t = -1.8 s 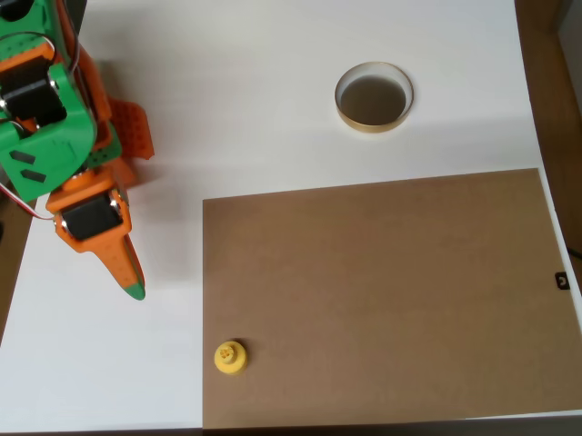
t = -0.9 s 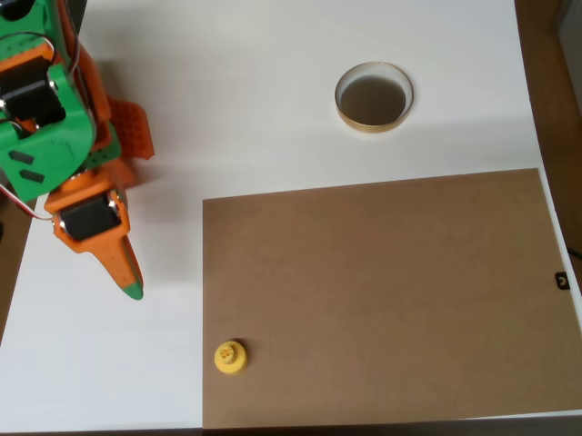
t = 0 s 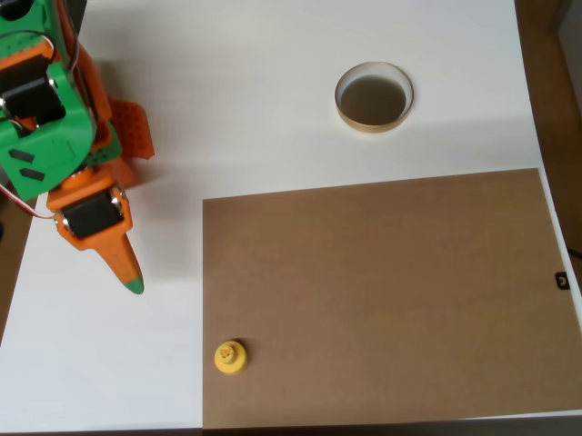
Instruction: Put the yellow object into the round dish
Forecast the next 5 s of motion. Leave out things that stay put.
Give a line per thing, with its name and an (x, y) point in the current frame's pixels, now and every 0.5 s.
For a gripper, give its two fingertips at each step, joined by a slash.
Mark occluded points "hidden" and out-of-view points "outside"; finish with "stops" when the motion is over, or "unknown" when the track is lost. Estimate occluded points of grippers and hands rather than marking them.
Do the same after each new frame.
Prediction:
gripper: (140, 292)/(140, 292) (127, 294)/(127, 298) (130, 298)/(130, 301) (132, 299)/(133, 303) (132, 299)/(132, 303) (132, 299)/(132, 303) (132, 299)/(132, 303) (132, 299)/(132, 302) (135, 293)/(138, 301) (149, 294)/(153, 304) (154, 302)/(160, 318)

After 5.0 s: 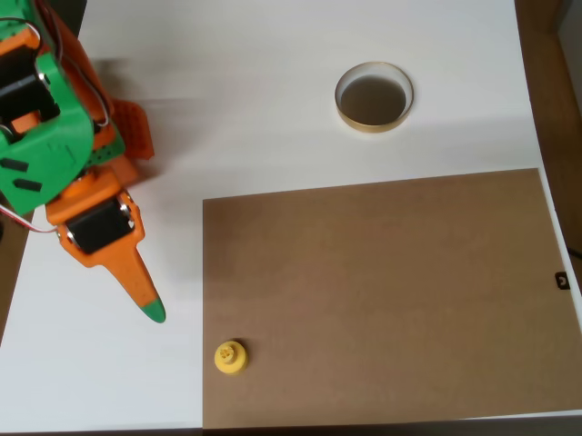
yellow plastic peg: (231, 357) (231, 357) (231, 357) (231, 357) hidden hidden hidden (226, 358) (214, 321) (198, 272) (208, 238)
gripper: (154, 302)/(160, 318) (179, 307)/(197, 330) (199, 319)/(229, 355) (214, 338)/(245, 375) (221, 354)/(250, 388) (225, 355)/(242, 376) (229, 353)/(241, 367) (226, 350)/(238, 364) (214, 313)/(226, 324) (199, 264)/(210, 270) (209, 238)/(221, 241)

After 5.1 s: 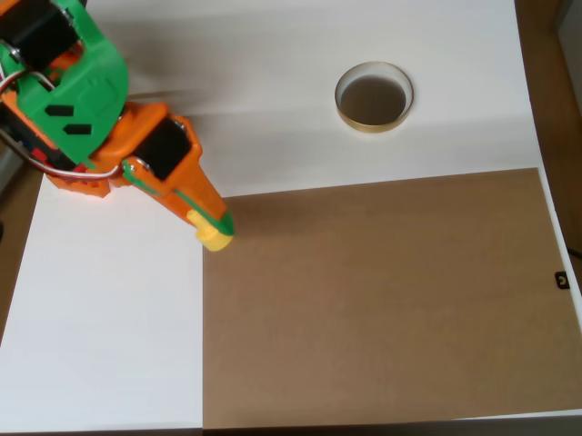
yellow plastic peg: (211, 232) (243, 196) (278, 156) (305, 118) (329, 98) (346, 87) (360, 83) (374, 83) (383, 91) stops
gripper: (212, 233)/(225, 235) (238, 199)/(254, 199) (272, 160)/(289, 155) (298, 123)/(316, 115) (319, 104)/(336, 96) (337, 91)/(354, 82) (356, 85)/(371, 77) (364, 89)/(379, 82) (361, 91)/(398, 73) (365, 91)/(409, 69) (342, 178)/(397, 167)

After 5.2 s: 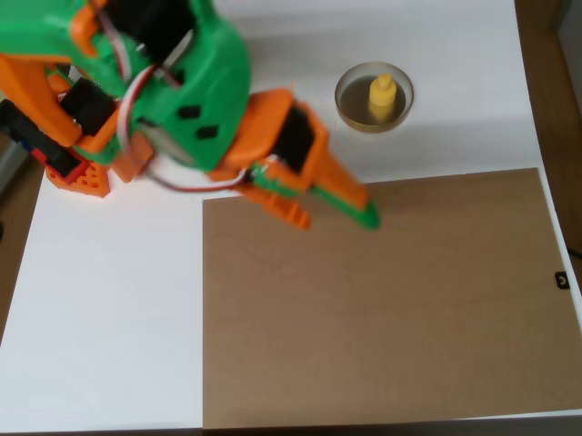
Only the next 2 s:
gripper: (316, 230)/(369, 230) (239, 281)/(273, 296) (198, 289)/(218, 307) (171, 284)/(184, 299) (158, 285)/(167, 302)

